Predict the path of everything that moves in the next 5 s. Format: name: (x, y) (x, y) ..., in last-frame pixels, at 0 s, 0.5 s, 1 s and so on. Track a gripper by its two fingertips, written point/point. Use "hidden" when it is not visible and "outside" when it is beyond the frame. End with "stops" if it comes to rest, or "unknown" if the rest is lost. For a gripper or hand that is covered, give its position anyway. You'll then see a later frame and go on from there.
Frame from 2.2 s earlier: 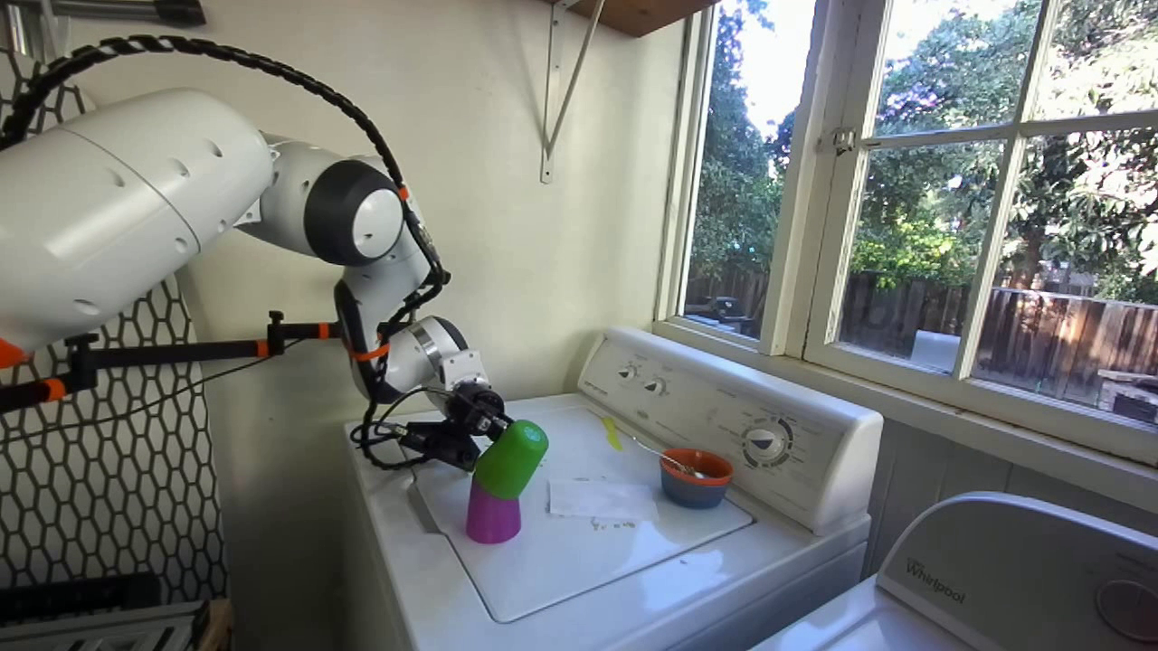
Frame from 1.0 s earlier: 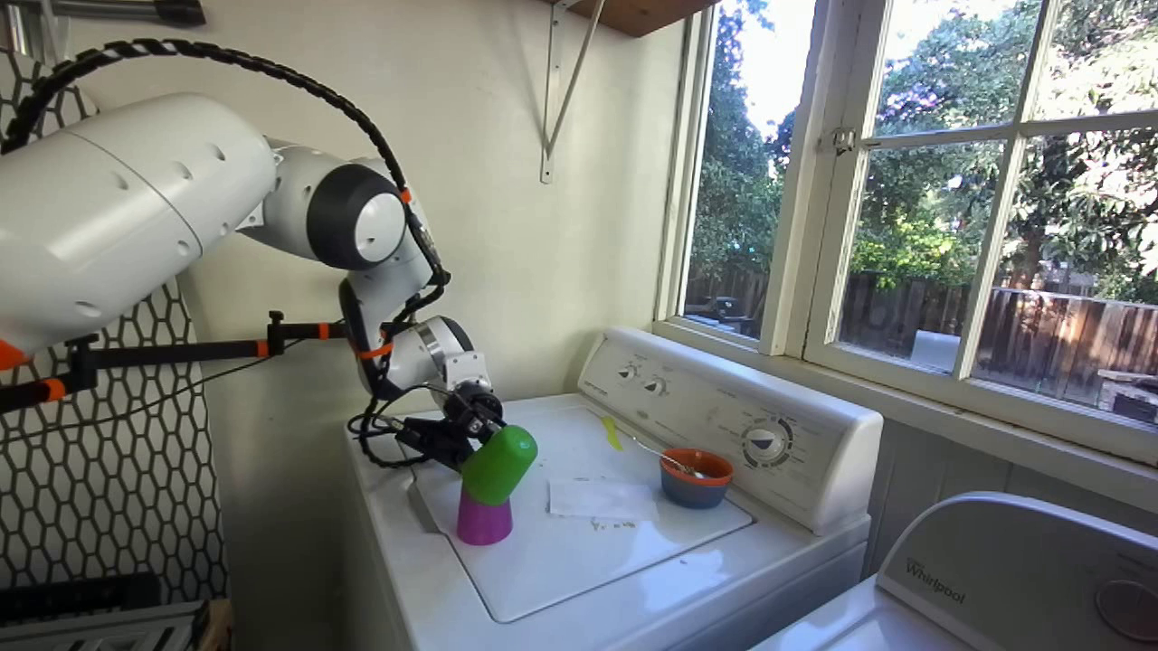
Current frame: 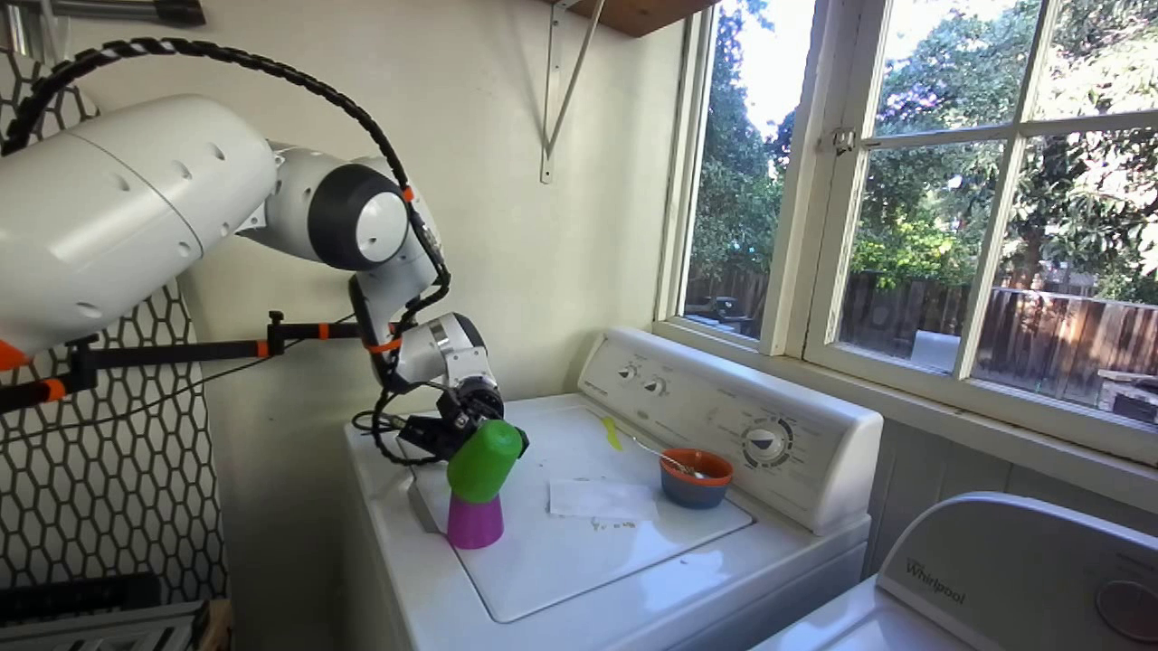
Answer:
green plastic cup: (485, 461) (483, 455) (472, 448) (455, 445) (447, 457) (439, 468) (440, 478) (442, 485) (435, 485) stops
gripper: (474, 435)/(513, 456) (470, 431)/(515, 450) (459, 418)/(508, 435) (434, 417)/(486, 437) (425, 423)/(479, 442) (410, 443)/(464, 461) (418, 465)/(470, 477) (427, 474)/(477, 483) (420, 472)/(468, 482) (412, 469)/(457, 480) (423, 468)/(465, 475)

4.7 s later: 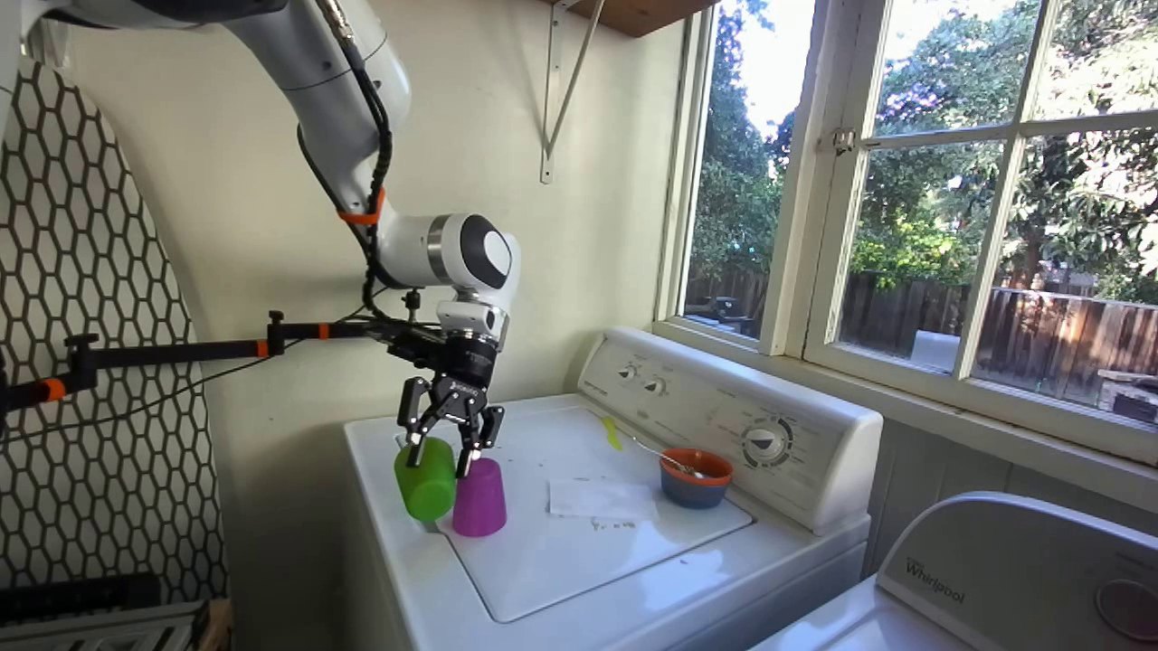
green plastic cup: (425, 479) (434, 478) (403, 514) (403, 512) (425, 500) stops
purple plastic cup: (480, 497) (482, 495) (487, 495) (487, 495) (487, 495) (487, 495) (487, 495) (487, 495) (489, 500) (492, 508) (501, 519)
gripper: (416, 468)/(459, 478) (427, 467)/(469, 474) (441, 468)/(485, 475) (461, 469)/(505, 474) (469, 457)/(524, 460) (451, 437)/(509, 437) (448, 444)/(501, 434) (435, 452)/(486, 435) (427, 474)/(475, 455) (460, 478)/(481, 467) (479, 487)/(480, 487)

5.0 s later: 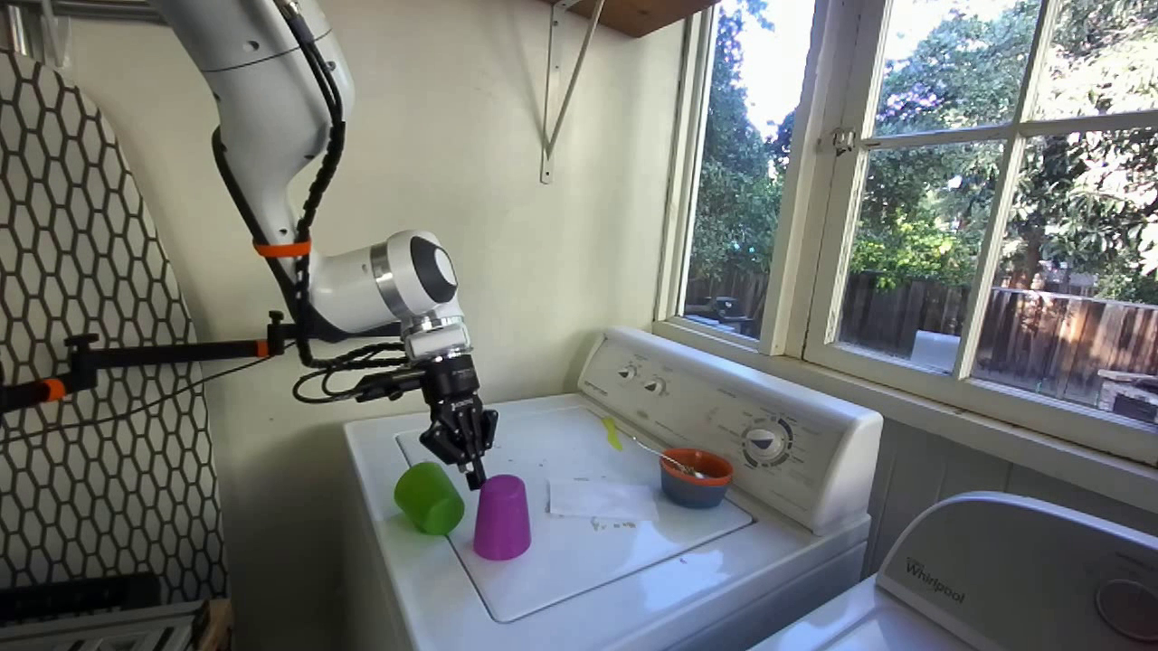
green plastic cup: (429, 499) (429, 499) (429, 499) (429, 499) (429, 499) (429, 499) (430, 499) (433, 495) (440, 481) (445, 455) (451, 429)
gripper: (479, 487)/(480, 487) (497, 501)/(497, 500) (495, 491)/(508, 483) (466, 492)/(504, 472) (444, 493)/(490, 471) (435, 500)/(481, 479) (429, 512)/(474, 492) (437, 517)/(469, 503) (448, 495)/(480, 484) (461, 450)/(495, 449) (455, 414)/(497, 422)

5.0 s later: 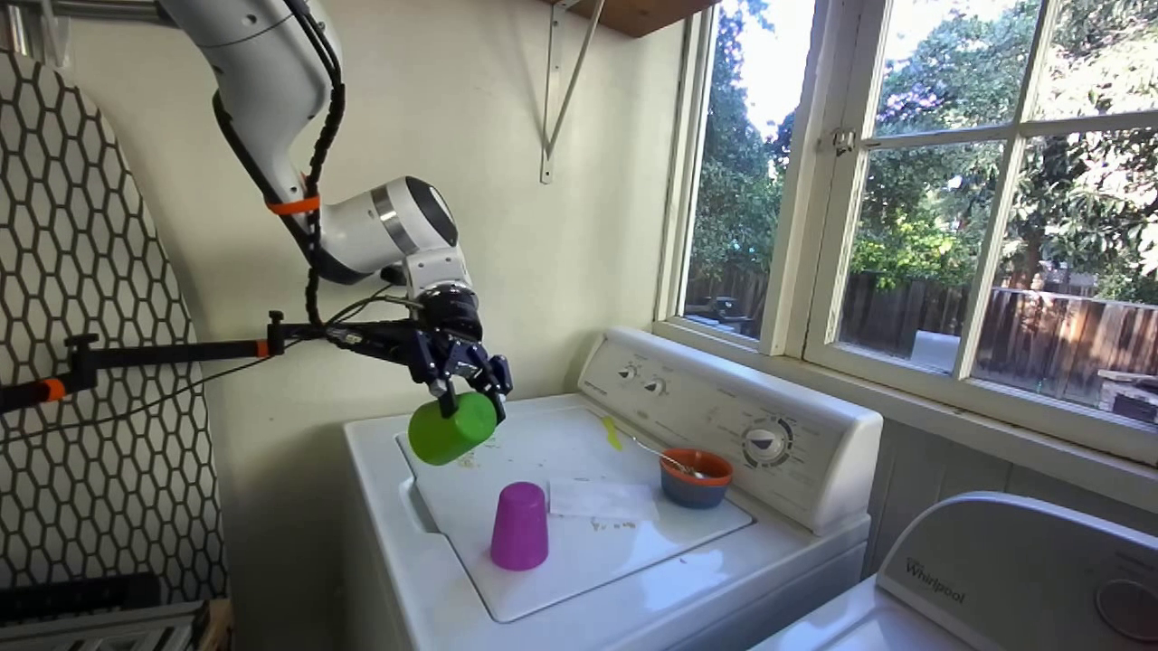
green plastic cup: (451, 429) (464, 435) (478, 438) (496, 442) (518, 448) (518, 453) (518, 457) (518, 461) stops
gripper: (455, 414)/(497, 422) (463, 415)/(508, 425) (477, 414)/(523, 424) (489, 416)/(534, 424) (514, 424)/(556, 429) (523, 432)/(564, 435) (517, 432)/(557, 437) (514, 433)/(555, 439) (519, 438)/(560, 443) (515, 442)/(556, 449) (509, 436)/(553, 444)

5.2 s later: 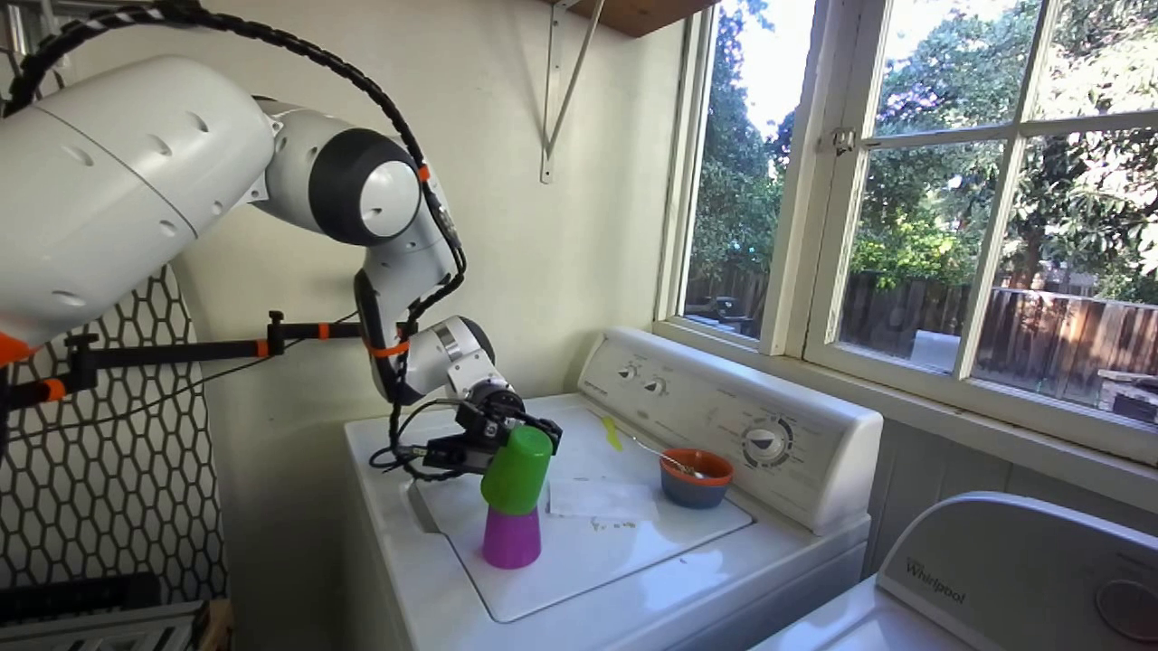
green plastic cup: (518, 470) (516, 477) (518, 483) (518, 491) (513, 505) stops
gripper: (509, 439)/(553, 447) (508, 446)/(551, 454) (510, 452)/(553, 460) (513, 457)/(556, 465) (506, 455)/(561, 466) (502, 445)/(566, 455) (497, 426)/(567, 436) (489, 407)/(562, 417) (477, 423)/(551, 430) (464, 434)/(540, 432) (432, 435)/(509, 432)

